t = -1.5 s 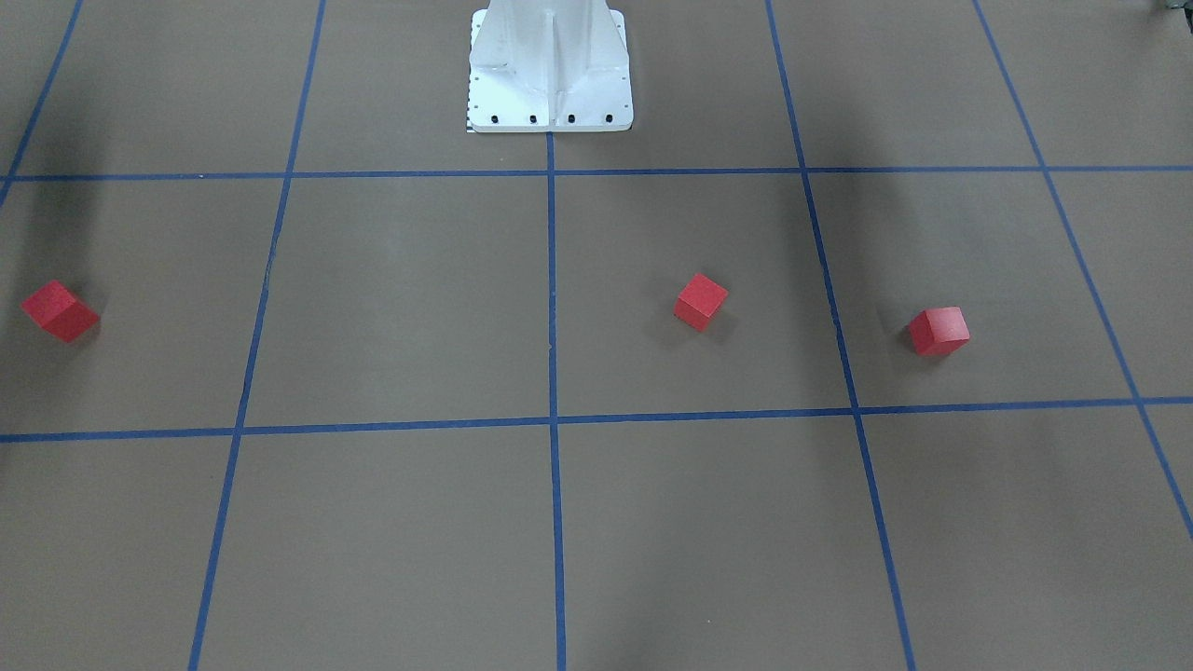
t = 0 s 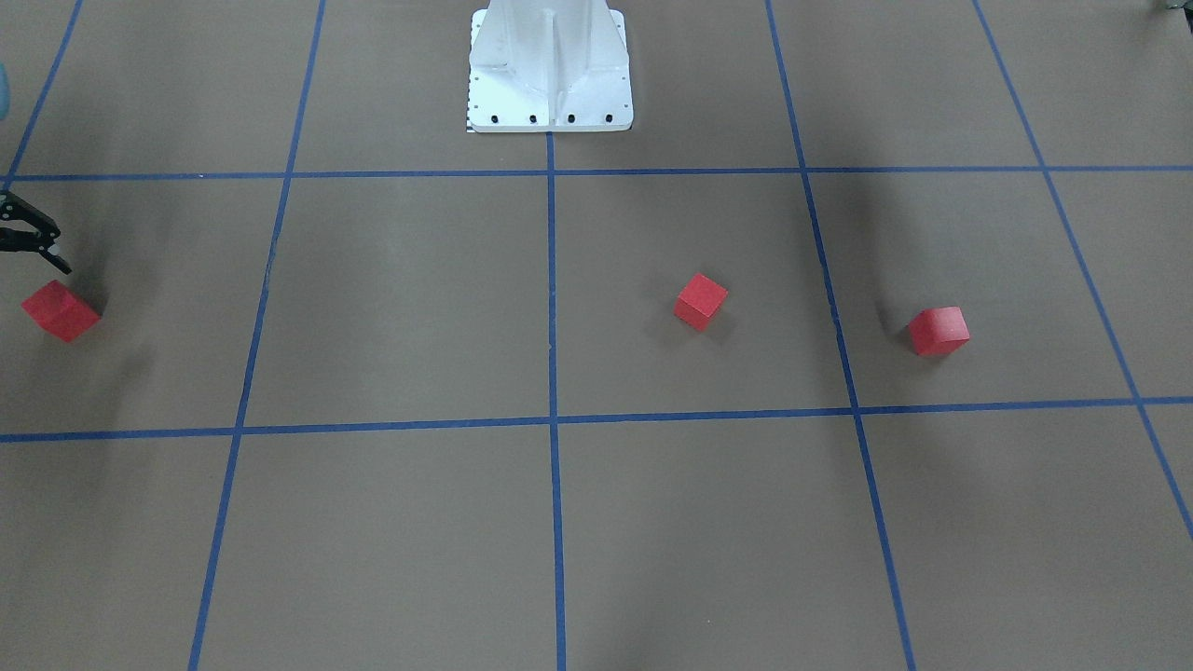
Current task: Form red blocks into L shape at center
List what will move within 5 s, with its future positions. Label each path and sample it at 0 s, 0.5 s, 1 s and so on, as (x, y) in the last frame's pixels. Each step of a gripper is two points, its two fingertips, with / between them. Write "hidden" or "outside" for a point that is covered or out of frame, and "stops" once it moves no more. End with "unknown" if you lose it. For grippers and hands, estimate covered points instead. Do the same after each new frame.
red cube block: (62, 311) (62, 311) (62, 311) (63, 312) (106, 324) (204, 349) (336, 332) (477, 305) (541, 299) stops
robot's right gripper: (63, 274)/outside (65, 292)/outside (72, 292)/(5, 330) (83, 294)/(21, 330) (96, 313)/(59, 337) (198, 347)/(159, 368) (390, 349)/(350, 361) (524, 307)/(484, 311) (572, 308)/(533, 309) stops

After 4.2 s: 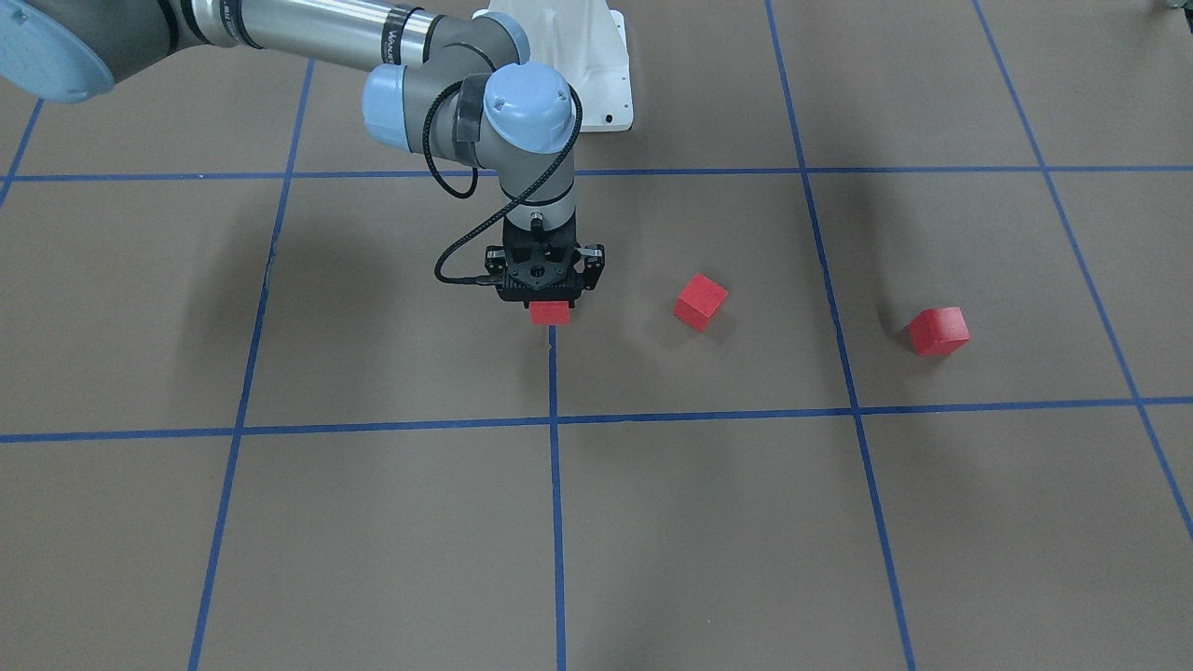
robot's left gripper: outside outside outside outside outside outside outside outside outside outside/(1154, 264) (1095, 286)/(1023, 259)
robot's right gripper: (570, 312)/(531, 312) (564, 312)/(526, 312) (565, 309)/(528, 309) (567, 307)/(530, 307) (568, 305)/(531, 305) (568, 303)/(531, 303) (568, 303)/(531, 303) (583, 298)/(519, 299) (551, 318)/(479, 321) (321, 365)/(229, 381) (24, 364)/outside

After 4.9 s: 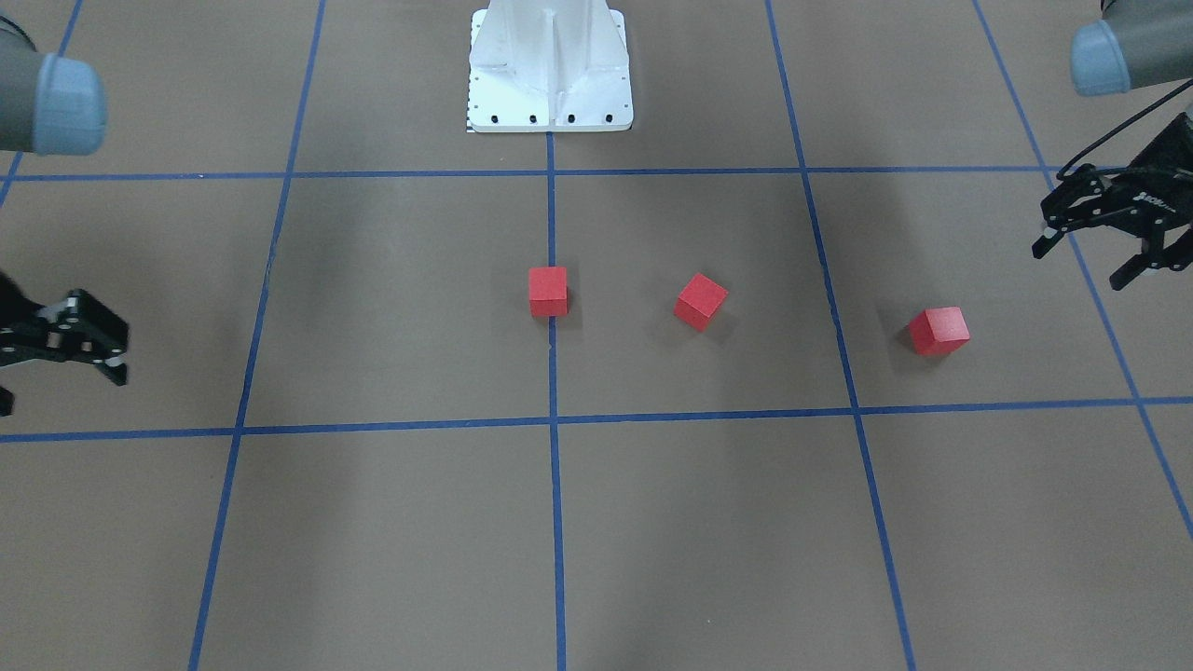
red cube block: (938, 332) (938, 332) (938, 332) (938, 332) (938, 332) (933, 332) (862, 336) (791, 340) (715, 340) (626, 331) (571, 326)
robot's left gripper: (1106, 286)/(1033, 258) (1066, 308)/(997, 294) (1010, 332)/(946, 329) (986, 340)/(924, 339) (984, 339)/(923, 339) (972, 338)/(918, 338) (947, 338)/(910, 336) (877, 357)/(836, 355) (724, 349)/(681, 345) (619, 345)/(577, 344) (586, 333)/(547, 333)
robot's right gripper: (51, 369)/outside outside stops

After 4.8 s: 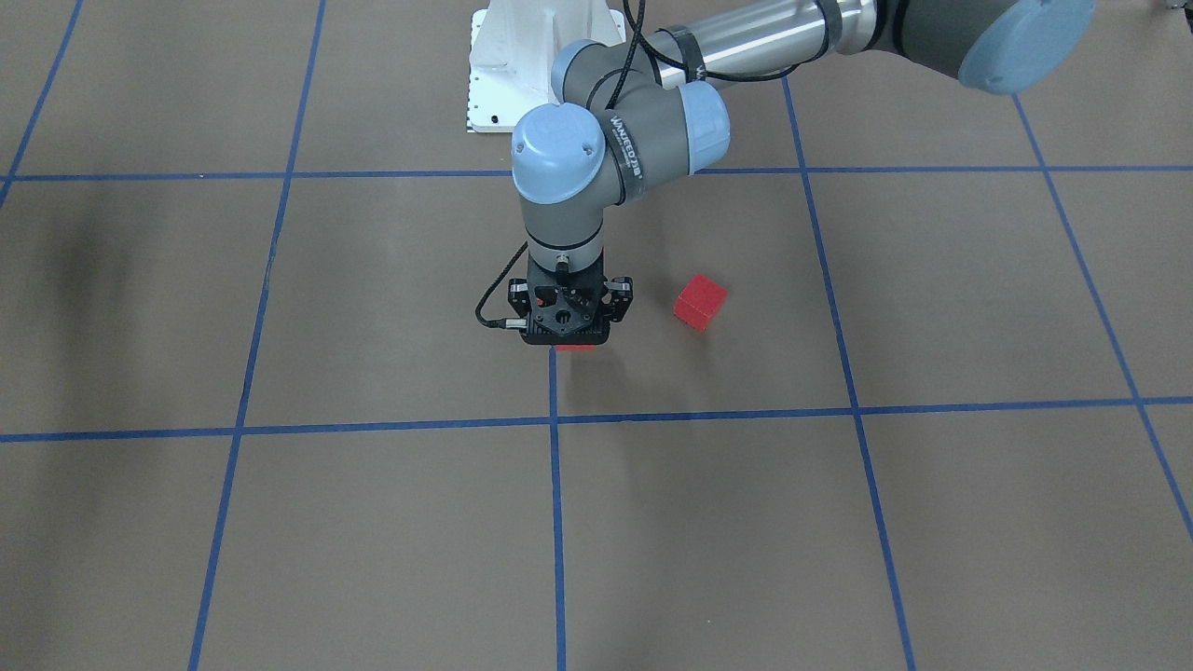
red cube block: (574, 326) (566, 325) (558, 323) (553, 321) stops
robot's left gripper: (596, 334)/(556, 334) (578, 336)/(540, 336) (573, 333)/(535, 332) (571, 329)/(533, 328) stops

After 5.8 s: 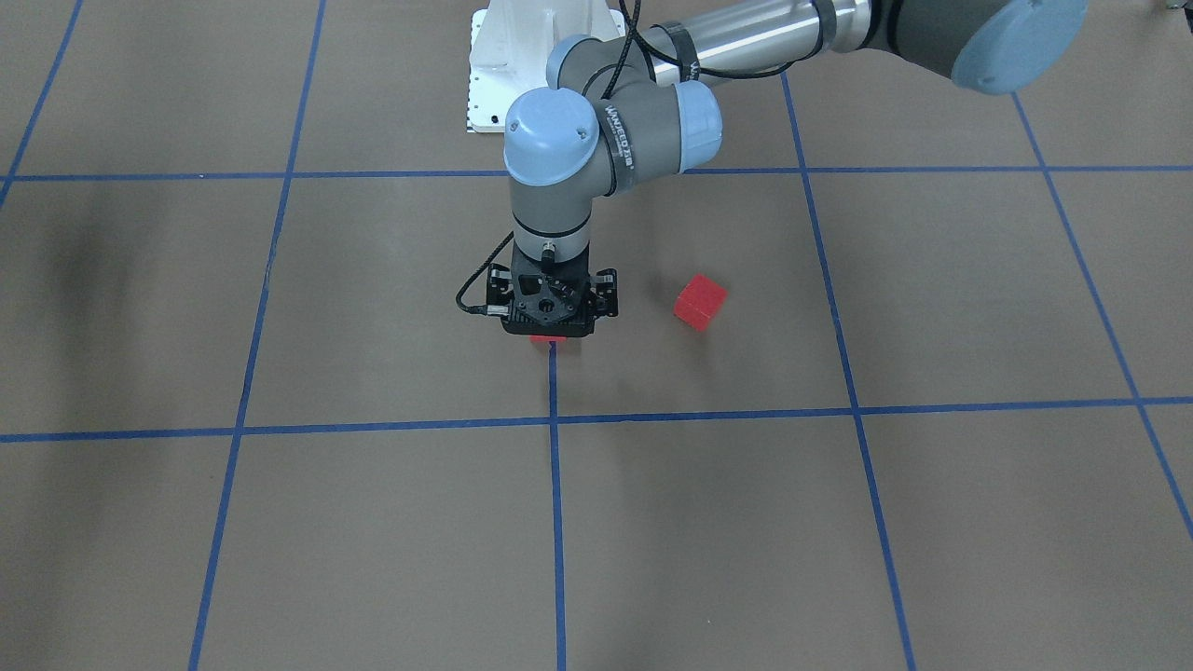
robot's left gripper: (583, 327)/(515, 323) (681, 318)/(612, 302) (714, 274)/(645, 253) (695, 269)/(630, 238) (710, 287)/(658, 245) (733, 313)/(680, 274) (740, 323)/(687, 287) (740, 322)/(686, 288) (735, 318)/(682, 283) (731, 317)/(686, 287) (721, 312)/(691, 291)

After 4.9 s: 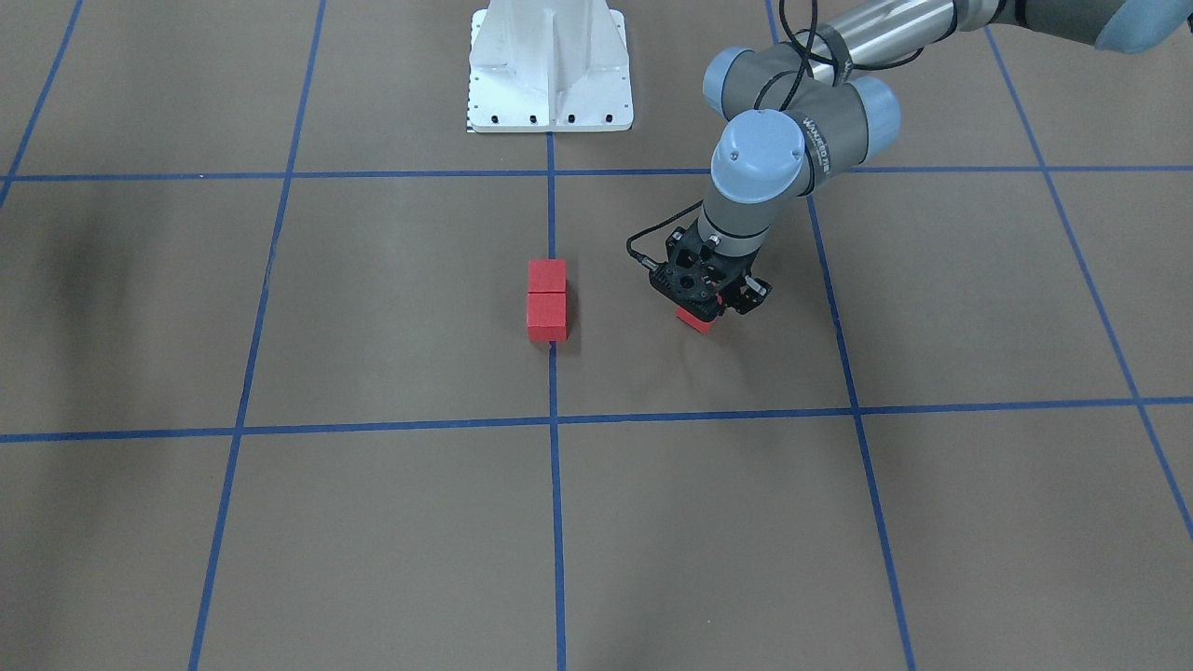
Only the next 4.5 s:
red cube block: (701, 306) (704, 311) (704, 316) (673, 330) (645, 322) (617, 315) (602, 309) (594, 307) stops
robot's left gripper: (721, 312)/(690, 291) (723, 319)/(695, 294) (723, 328)/(707, 295) (688, 344)/(685, 310) (636, 339)/(638, 305) (620, 335)/(621, 301) (605, 319)/(605, 286) (595, 321)/(595, 288) stops

